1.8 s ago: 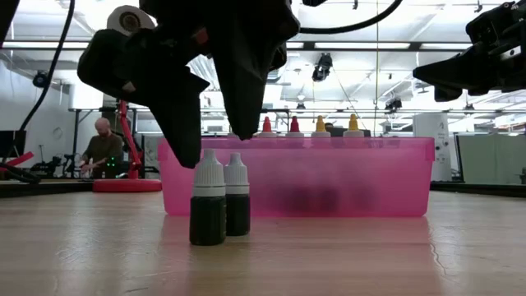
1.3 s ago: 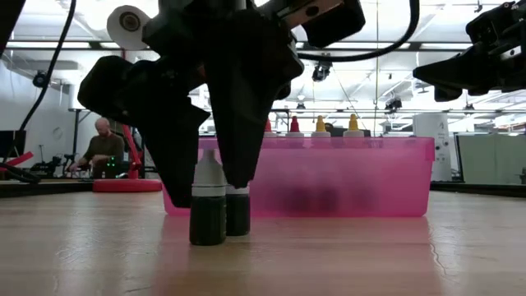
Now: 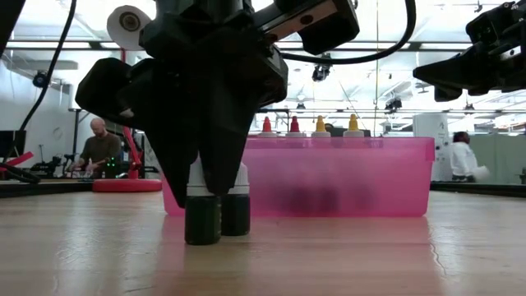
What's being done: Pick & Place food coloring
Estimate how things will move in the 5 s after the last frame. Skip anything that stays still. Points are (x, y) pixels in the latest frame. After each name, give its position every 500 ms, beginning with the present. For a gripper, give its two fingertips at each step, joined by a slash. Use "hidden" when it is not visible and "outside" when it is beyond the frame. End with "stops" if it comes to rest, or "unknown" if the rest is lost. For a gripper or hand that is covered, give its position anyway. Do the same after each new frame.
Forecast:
dark dropper bottle with white cap: (203, 197) (183, 181) (180, 58) (228, 73) (219, 105) (213, 152) hidden hidden hidden hidden hidden
robot's left gripper: (200, 182)/(220, 176) (186, 168)/(198, 164) (185, 63)/(194, 56) (227, 74)/(231, 68) (217, 104)/(219, 101) (210, 151)/(213, 149) (219, 167)/(221, 167) (225, 168)/(227, 168) (226, 168)/(228, 168) (223, 172)/(226, 172) (224, 173)/(227, 172)

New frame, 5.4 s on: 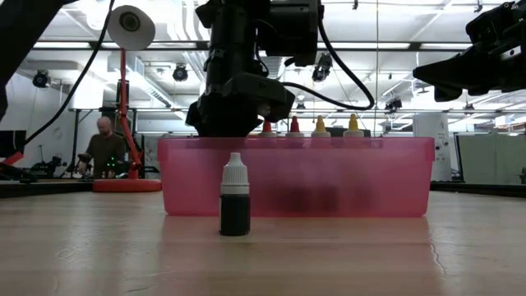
dark dropper bottle with white cap: (235, 195) (235, 195) (235, 195) (235, 195) (235, 195) (235, 195) (235, 195) (235, 195) (235, 192) (233, 165) (212, 98)
robot's left gripper: (223, 174)/(226, 174) (219, 174)/(227, 174) (225, 150)/(233, 147) (235, 99)/(248, 89) (234, 89)/(260, 76) (234, 118)/(265, 106) (226, 143)/(258, 134) (223, 178)/(255, 172) (227, 182)/(246, 180) (234, 149)/(245, 146) (213, 84)/(220, 79)

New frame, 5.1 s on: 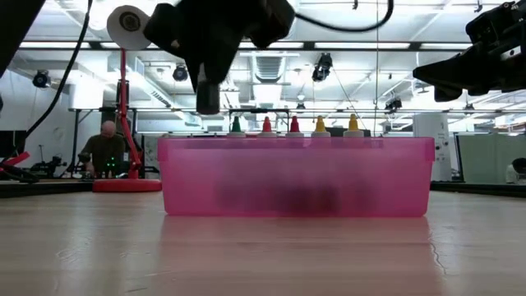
dark dropper bottle with white cap: (208, 85) (220, 113) (211, 149) (217, 170) (225, 184) (227, 185) stops
robot's left gripper: (207, 88)/(213, 85) (217, 111)/(222, 109) (213, 147)/(218, 147) (216, 166)/(222, 166) (223, 178)/(230, 177) (223, 180)/(232, 179) (222, 181)/(240, 179) (213, 160)/(230, 157) (219, 107)/(235, 97) (230, 98)/(237, 92) (253, 94)/(253, 94)

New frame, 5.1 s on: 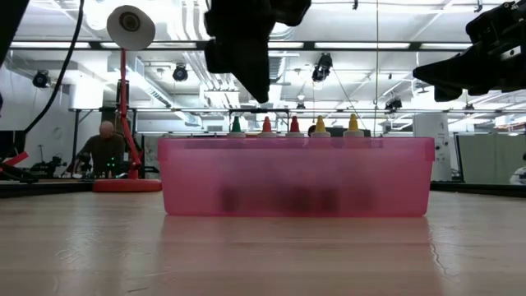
robot's left gripper: (261, 94)/(261, 94) (270, 64)/(270, 64) (199, 30)/(199, 30) (166, 24)/(166, 24) (168, 20)/(168, 20) (174, 5)/(174, 5) (170, 0)/(170, 0) outside (130, 9)/(130, 9) (107, 22)/(107, 22) (79, 3)/(79, 3)

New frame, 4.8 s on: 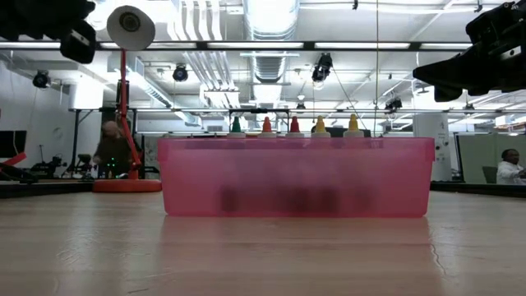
robot's left gripper: (96, 11)/(96, 11) (53, 13)/(53, 13) (71, 31)/(71, 31) (103, 58)/(103, 58) (111, 65)/(111, 65) (113, 60)/(113, 60) stops

